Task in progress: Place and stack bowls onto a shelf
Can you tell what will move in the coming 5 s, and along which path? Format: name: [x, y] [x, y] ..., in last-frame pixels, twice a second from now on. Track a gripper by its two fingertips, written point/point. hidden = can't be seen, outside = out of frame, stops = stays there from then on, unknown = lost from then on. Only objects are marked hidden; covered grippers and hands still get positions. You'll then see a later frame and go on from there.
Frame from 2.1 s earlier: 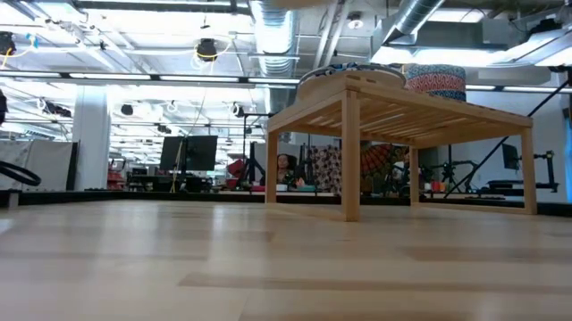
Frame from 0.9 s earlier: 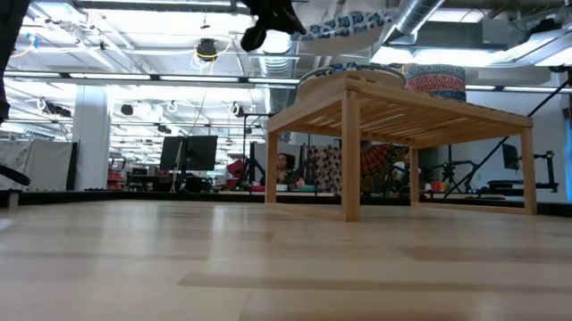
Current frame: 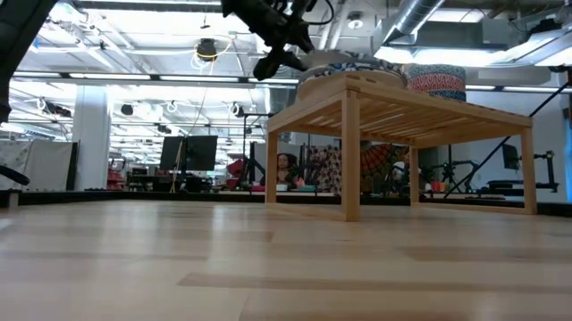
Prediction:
grey floral bowl with red interior: hidden hidden hidden hidden hidden hidden hidden hidden [20, 68] [116, 47] [198, 54]
robot's left gripper: [313, 70]/[319, 61] [286, 42]/[294, 25] outside outside outside outside outside outside outside [118, 76]/[118, 76] [190, 106]/[190, 106]

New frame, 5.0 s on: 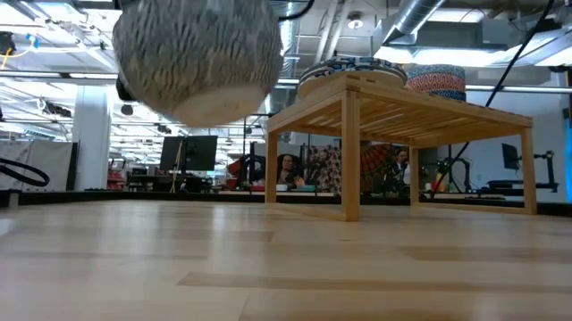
grey floral bowl with red interior: [198, 54] [208, 95] [226, 129] [267, 128] [307, 146] [333, 175] [352, 182] [380, 173] [442, 47] [570, 159] [570, 170]
robot's left gripper: [190, 106]/[190, 106] [209, 152]/[209, 151] [224, 165]/[224, 165] [236, 154]/[236, 154] [253, 200]/[253, 200] [272, 202]/[272, 202] [286, 200]/[294, 195] [297, 156]/[315, 131] outside outside outside
robot's right gripper: outside [368, 37]/[332, 41] [402, 54]/[367, 60] [468, 43]/[449, 57] [426, 8]/[446, 52] [390, 99]/[430, 134] [410, 136]/[431, 150] [452, 142]/[454, 143] [488, 47]/[488, 47] [495, 0]/[495, 0] [567, 31]/[570, 45]

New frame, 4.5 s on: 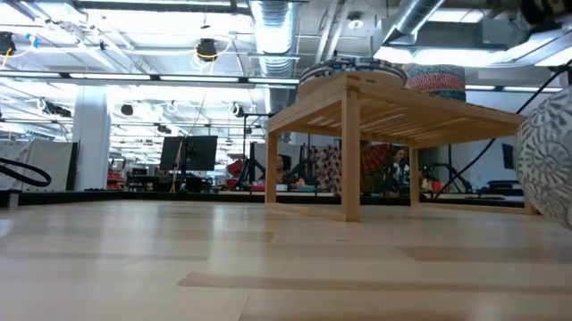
grey floral bowl with red interior: [570, 159] [570, 170] [570, 180] [570, 189] [565, 105] hidden hidden [432, 41] [434, 50] [436, 63] [435, 70]
robot's right gripper: [495, 0]/[495, 0] [567, 31]/[570, 45] outside outside outside outside [422, 12]/[424, 14] [452, 41]/[454, 42] [461, 58]/[463, 58] [461, 66]/[464, 67] [458, 70]/[465, 71]

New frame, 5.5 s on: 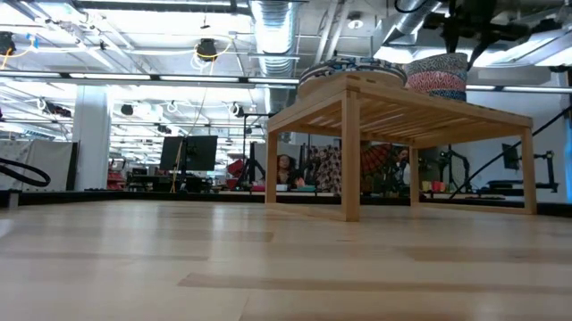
robot's right gripper: [448, 68]/[465, 72] [455, 50]/[476, 56] [480, 38]/[499, 46] [472, 48]/[473, 49] [467, 46]/[467, 46] [473, 71]/[473, 71] [479, 74]/[479, 75] [473, 71]/[473, 71] [464, 72]/[464, 72] [465, 76]/[466, 76] [478, 50]/[478, 51]

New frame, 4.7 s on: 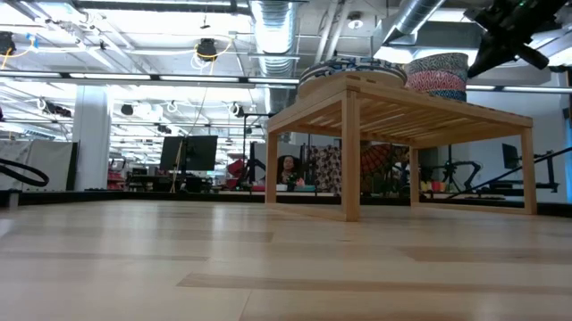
robot's right gripper: [466, 75]/[466, 75] [503, 33]/[503, 33] outside outside outside outside [415, 7]/[416, 7] [412, 35]/[412, 35] [409, 53]/[409, 53] [396, 61]/[396, 61] [394, 56]/[394, 56]

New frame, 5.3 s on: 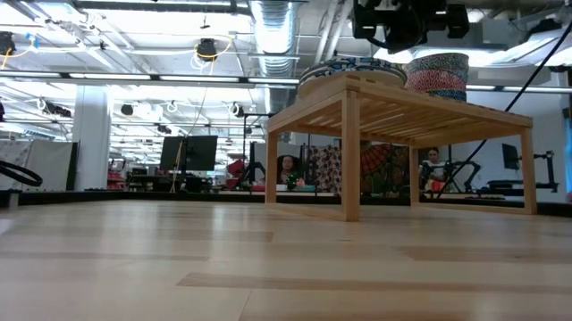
robot's left gripper: outside outside outside outside outside [286, 20]/[283, 3] [284, 19]/[282, 2] [284, 22]/[282, 5] stops
robot's right gripper: [392, 51]/[392, 51] [392, 49]/[392, 49] [416, 10]/[417, 10] [427, 20]/[428, 20] [418, 35]/[418, 35] [422, 40]/[422, 40] [421, 52]/[421, 52] [422, 56]/[423, 56] [423, 60]/[424, 60] [424, 66]/[425, 66] [421, 63]/[421, 63]

